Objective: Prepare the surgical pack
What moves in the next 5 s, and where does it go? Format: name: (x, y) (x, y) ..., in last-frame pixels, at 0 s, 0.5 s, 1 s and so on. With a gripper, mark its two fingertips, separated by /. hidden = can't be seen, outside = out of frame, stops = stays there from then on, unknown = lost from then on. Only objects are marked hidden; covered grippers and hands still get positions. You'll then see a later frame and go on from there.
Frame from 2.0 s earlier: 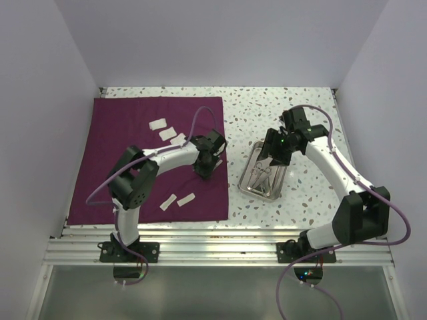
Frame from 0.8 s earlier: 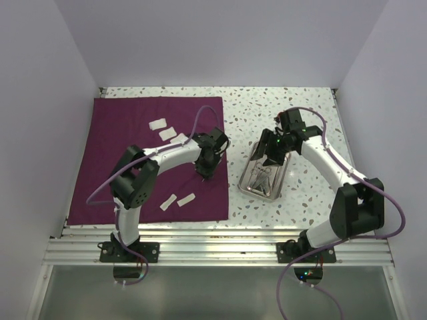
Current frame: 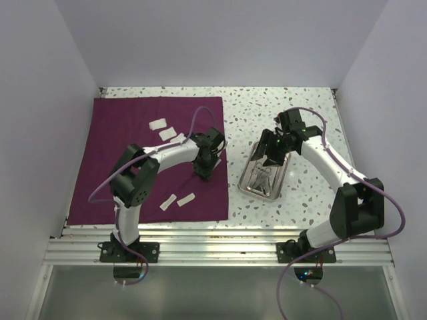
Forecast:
robot's right gripper: (252, 159)/(263, 164) (252, 159)/(263, 164) (237, 163)/(248, 168) (224, 163)/(234, 169) (223, 164)/(233, 171) (223, 166)/(234, 172) (224, 167)/(234, 173) (224, 167)/(235, 173) (225, 168)/(236, 174) (225, 168)/(235, 174) (223, 169)/(232, 175)

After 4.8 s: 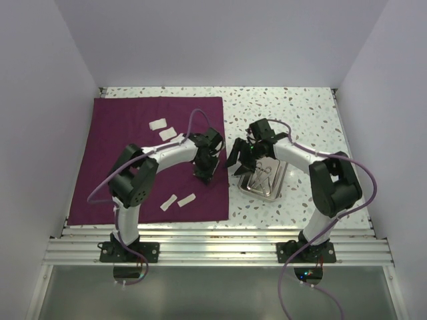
steel tweezers: (214, 169) (213, 171) (212, 173) (212, 172) (212, 172) (212, 171) (216, 173) (240, 174) (259, 176) (256, 178) (256, 178)
robot's left gripper: (208, 183)/(208, 183) (209, 184)/(209, 184) (208, 185)/(208, 185) (208, 185)/(208, 185) (208, 185)/(208, 185) (209, 185)/(209, 185) (204, 180)/(211, 180) (175, 174)/(183, 175) (182, 189)/(189, 191) (189, 197)/(194, 200) (203, 171)/(209, 175)
robot's right gripper: (224, 167)/(234, 174) (218, 168)/(225, 172) (216, 169)/(221, 172) (212, 168)/(215, 170) (213, 169)/(216, 171) (211, 171)/(212, 171) (215, 172)/(215, 172) (254, 154)/(254, 154) (260, 173)/(271, 176) stops

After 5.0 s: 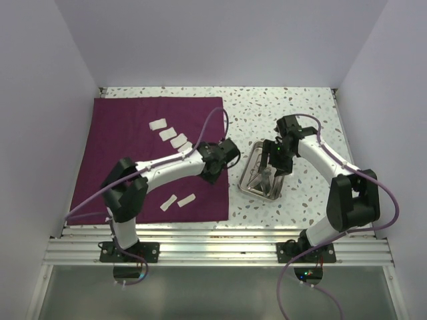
white gauze square: hidden (205, 167) (205, 167) (204, 168) (203, 168) (205, 163) (202, 158) (198, 157) stops
robot's left gripper: (201, 175)/(207, 179) (211, 158)/(217, 162) (211, 161)/(215, 164) (209, 166)/(213, 169) (210, 167)/(212, 168) (211, 162)/(211, 162) (201, 141)/(201, 141) (197, 149)/(197, 149) (205, 154)/(205, 154) (201, 155)/(201, 155) (193, 143)/(193, 143)

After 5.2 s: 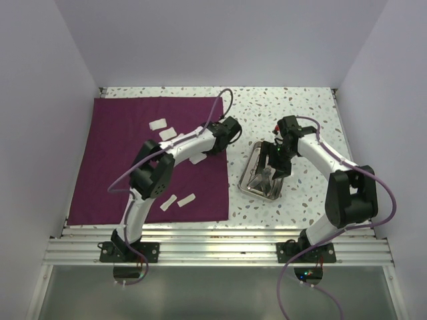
white gauze square: (197, 157) (197, 157) (197, 157) (197, 157) (197, 157) (197, 157) hidden hidden hidden (187, 150) (187, 150)
white gauze square: (198, 157) (198, 157) (198, 157) (198, 157) (198, 157) hidden hidden hidden hidden (187, 150) (187, 150)
robot's left gripper: (193, 145)/(193, 145) (198, 152)/(198, 152) (202, 156)/(202, 156) (202, 158)/(202, 158) (198, 155)/(201, 157) (199, 158)/(202, 161) (197, 161)/(200, 164) (197, 159)/(198, 161) (197, 156)/(197, 156) (183, 139)/(183, 139) (182, 143)/(182, 143)

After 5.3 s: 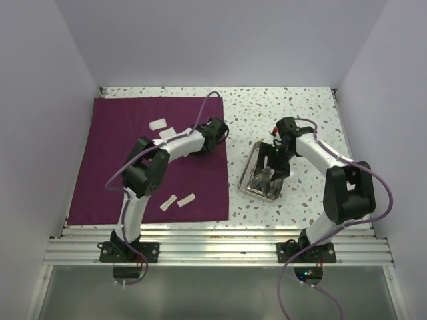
white gauze square: (187, 150) hidden hidden hidden (187, 150) (187, 150) (187, 150) (193, 151) (201, 151) (217, 163) (224, 167)
white gauze square: (187, 150) hidden hidden hidden (187, 150) (187, 150) (187, 150) (193, 151) (201, 151) (217, 163) (224, 167)
white gauze square: (187, 149) hidden hidden hidden hidden (187, 149) (187, 149) (193, 150) (201, 151) (217, 163) (224, 167)
robot's left gripper: (184, 148)/(184, 148) (187, 152)/(187, 152) (186, 153)/(186, 153) (191, 145)/(195, 149) (193, 146)/(199, 150) (188, 149)/(193, 153) (188, 148)/(191, 150) (190, 148)/(190, 148) (205, 144)/(205, 144) (221, 161)/(221, 161) (227, 163)/(227, 163)
robot's right gripper: (255, 175)/(271, 180) (255, 175)/(271, 180) (255, 175)/(271, 180) (254, 174)/(270, 180) (254, 174)/(270, 180) (254, 175)/(270, 180) (254, 175)/(270, 180) (252, 174)/(268, 179) (238, 167)/(253, 172) (229, 149)/(240, 164) (225, 149)/(236, 163)

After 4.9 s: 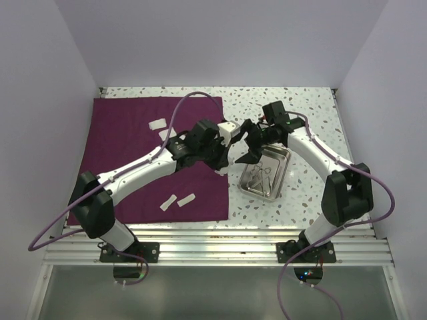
white gauze square: (224, 167) hidden hidden hidden (262, 157) (265, 157) stops
white gauze square: (224, 167) hidden hidden hidden (262, 157) (265, 157) stops
white gauze square: (224, 167) hidden hidden hidden (262, 157) (265, 157) stops
robot's left gripper: (228, 164)/(228, 164) (228, 163)/(228, 163) (230, 163)/(230, 163) (225, 160)/(231, 167) (179, 143)/(189, 145) (177, 148)/(187, 149) (176, 150)/(185, 151) (166, 144)/(177, 145) (147, 131)/(156, 130) (153, 115)/(161, 115) (156, 125)/(162, 125)
robot's right gripper: (225, 146)/(235, 161) (223, 153)/(233, 165) (225, 161)/(227, 163) (225, 161)/(225, 161) (255, 157)/(255, 158) (264, 153)/(265, 153) (262, 152)/(263, 153) (268, 149)/(281, 157) (242, 159)/(258, 162) (246, 170)/(262, 172) (244, 167)/(260, 169)

